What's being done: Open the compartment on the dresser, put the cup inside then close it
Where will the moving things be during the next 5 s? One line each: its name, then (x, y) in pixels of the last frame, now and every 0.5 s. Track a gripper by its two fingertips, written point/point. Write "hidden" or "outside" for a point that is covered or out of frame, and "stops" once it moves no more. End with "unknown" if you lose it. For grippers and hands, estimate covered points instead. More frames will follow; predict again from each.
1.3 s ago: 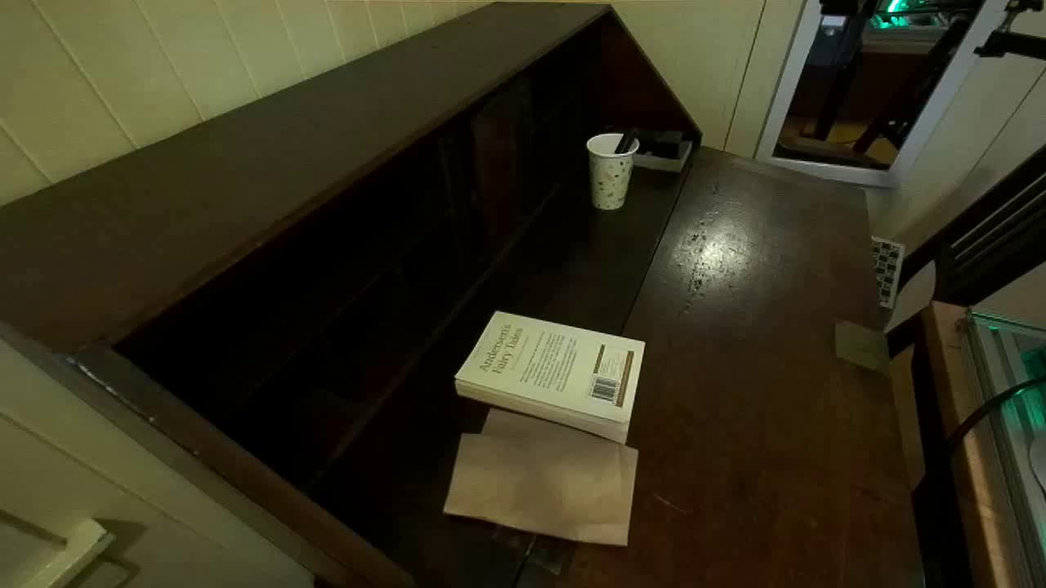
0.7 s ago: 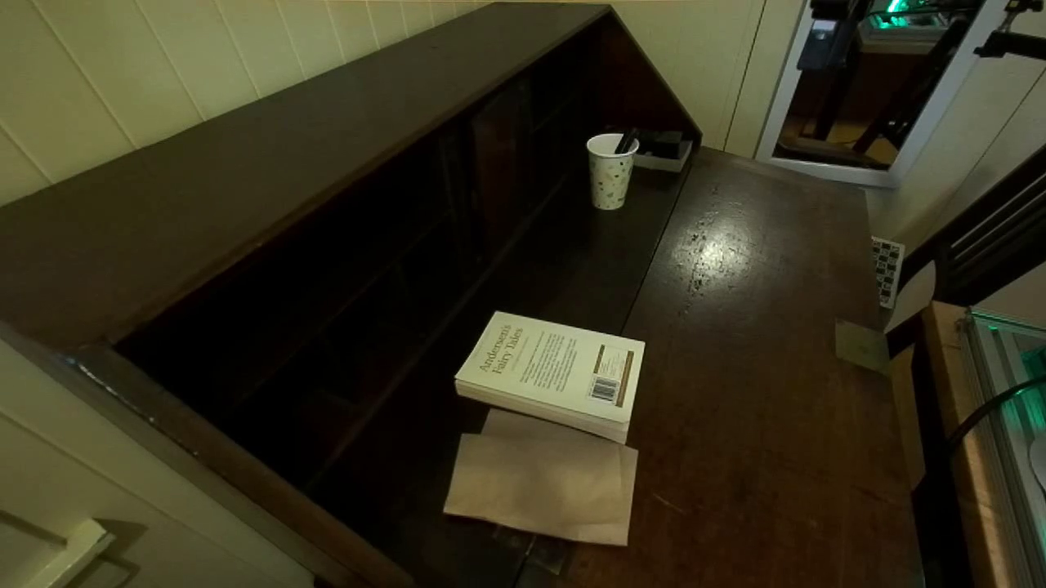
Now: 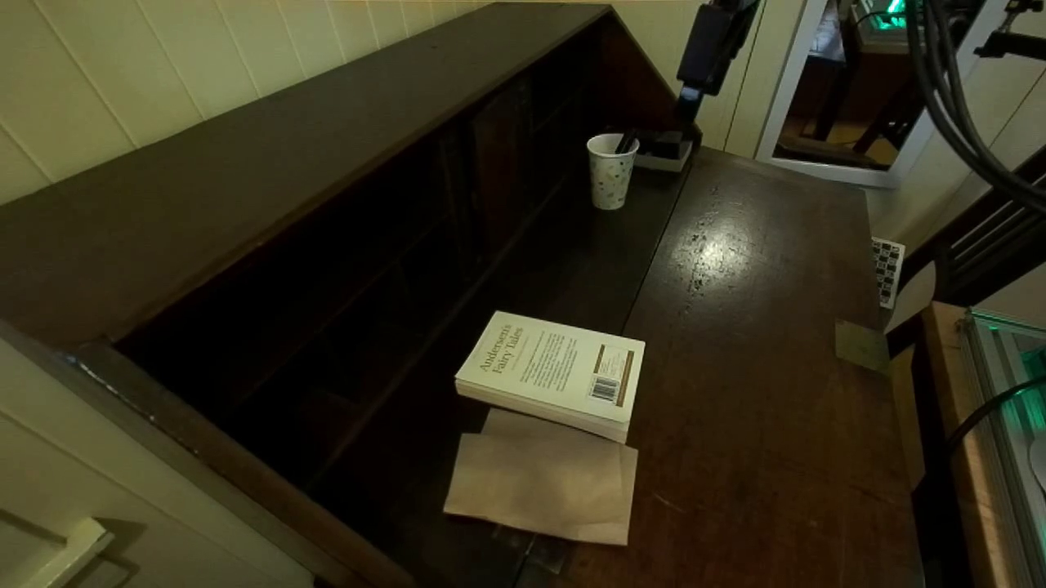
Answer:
gripper: (706, 94)/(681, 120) (630, 110)/(599, 146) (609, 117)/(574, 153) (604, 110)/(567, 148) (588, 117)/(545, 154) (571, 120)/(524, 156) (544, 130)/(498, 166) (528, 136)/(481, 171) (515, 142)/(469, 176) stops

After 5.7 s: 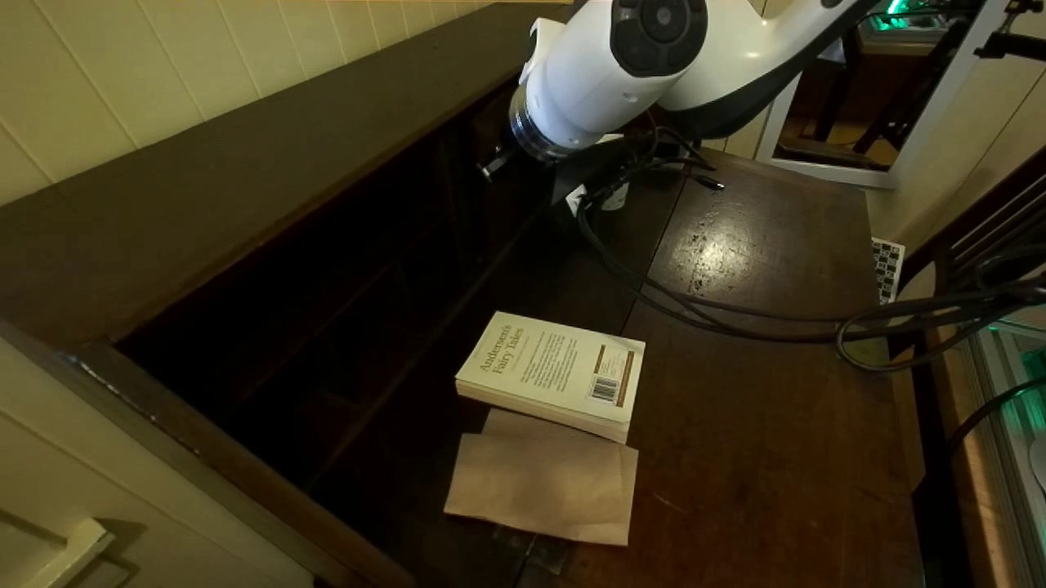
dark wooden compartment door: (500, 168) (504, 169) (510, 170) (521, 171) (536, 172) (547, 169) (556, 165) stops
gripper: (520, 145)/(474, 178) (523, 148)/(478, 182) (536, 149)/(492, 187) (556, 152)/(514, 191) (585, 158)/(545, 196) (604, 152)/(564, 190) (620, 126)/(579, 165) (627, 116)/(586, 155) (636, 111)/(593, 151) (637, 114)/(594, 153) (649, 107)/(603, 143)

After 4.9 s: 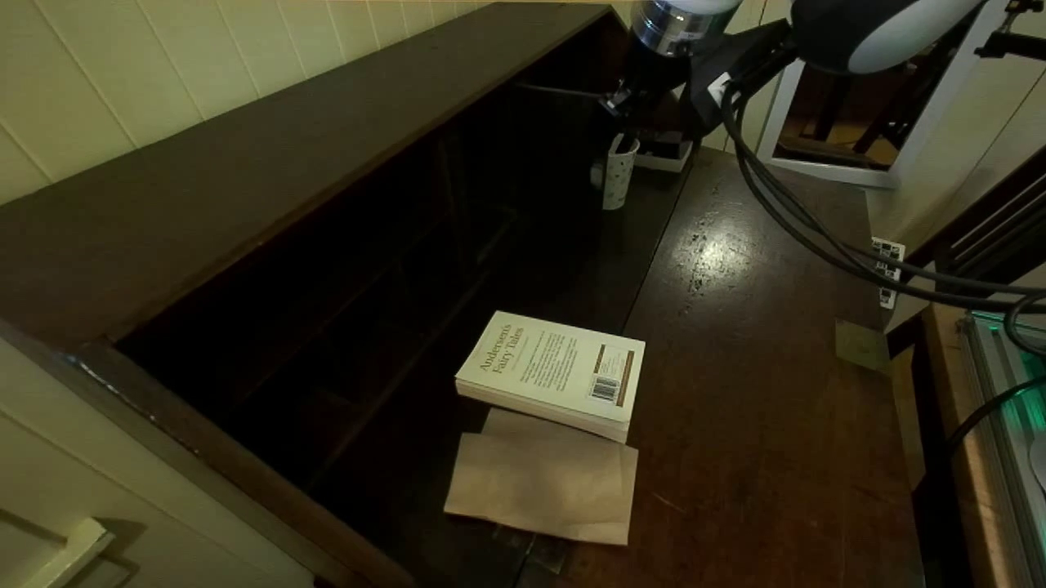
gripper: (646, 107)/(600, 143) (688, 97)/(639, 126) (734, 79)/(682, 103) (746, 79)/(694, 97) (727, 103)/(678, 110) (701, 119)/(654, 122) (674, 122)/(630, 123) (673, 129)/(630, 131) (659, 143)/(623, 145) (645, 156)/(631, 157) (641, 147)/(639, 147)

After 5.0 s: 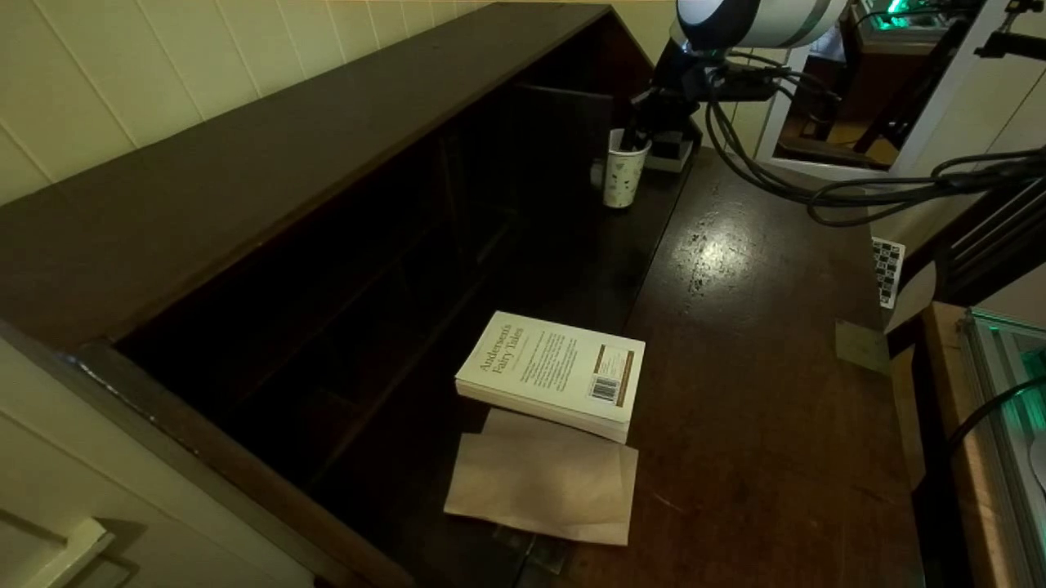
patterned paper cup: (624, 168) (623, 122) (619, 74) (604, 26) (574, 4) (535, 35) (536, 101) (550, 150) (559, 191) (546, 204) (519, 203)
black marker: (624, 160) (624, 114) (619, 64) hidden hidden hidden (534, 88) (547, 138) (556, 180) (544, 194) (517, 195)
gripper: (641, 147)/(639, 147) (645, 101)/(643, 101) (644, 44)/(643, 44) outside outside outside (558, 63)/(557, 63) (566, 115)/(565, 115) (574, 156)/(573, 157) (561, 172)/(560, 173) (534, 172)/(533, 173)

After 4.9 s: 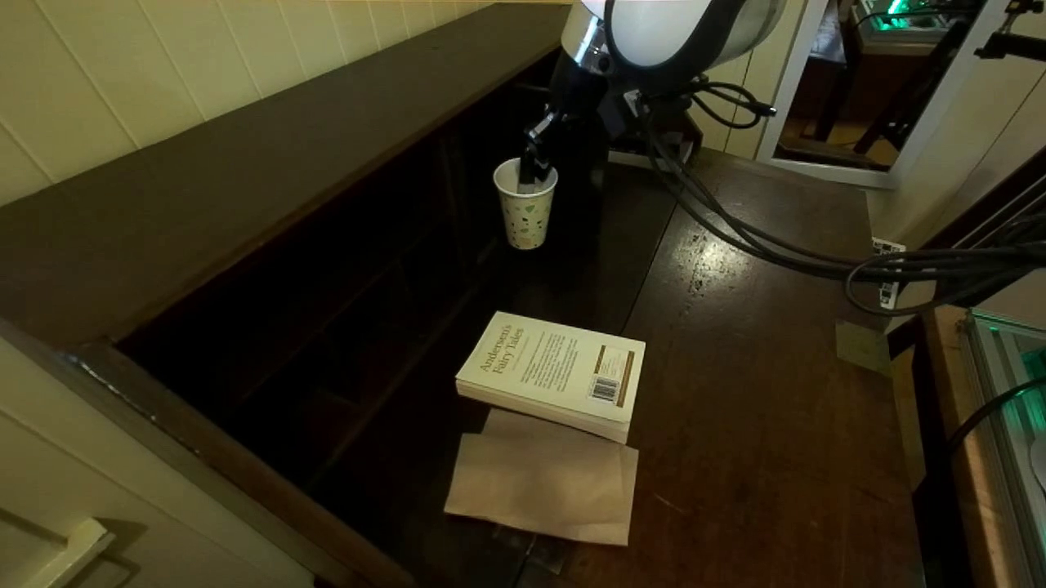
patterned paper cup: (525, 203) (502, 204) (487, 204) (479, 204) stops
black marker: (523, 194) (502, 196) (487, 196) (479, 196) stops
gripper: (541, 171)/(539, 172) (517, 176)/(516, 176) (503, 177)/(501, 177) (493, 178)/(492, 178) (499, 176)/(479, 181) (509, 171)/(467, 181) (511, 167)/(466, 177) (500, 166)/(468, 172) (498, 164)/(470, 168) (505, 164)/(479, 167) (519, 161)/(494, 164)

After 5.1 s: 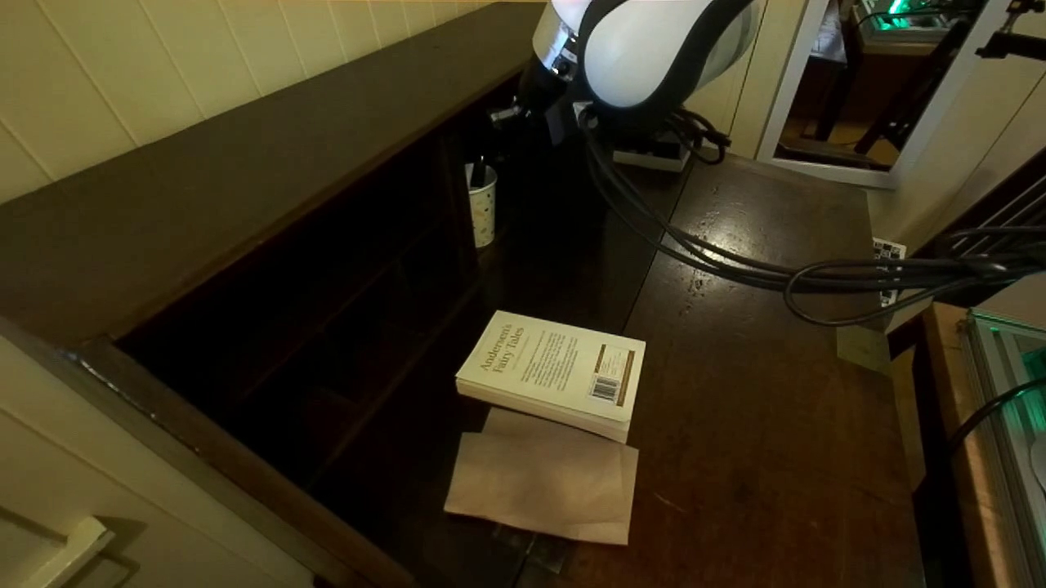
gripper: (521, 162)/(497, 164) (552, 169)/(518, 173) (613, 169)/(564, 180) (653, 139)/(613, 156) (675, 108)/(644, 128) (679, 89)/(654, 110) (677, 75)/(656, 95) (669, 73)/(652, 95) (650, 78)/(634, 98) (616, 91)/(599, 108) (581, 105)/(564, 122)

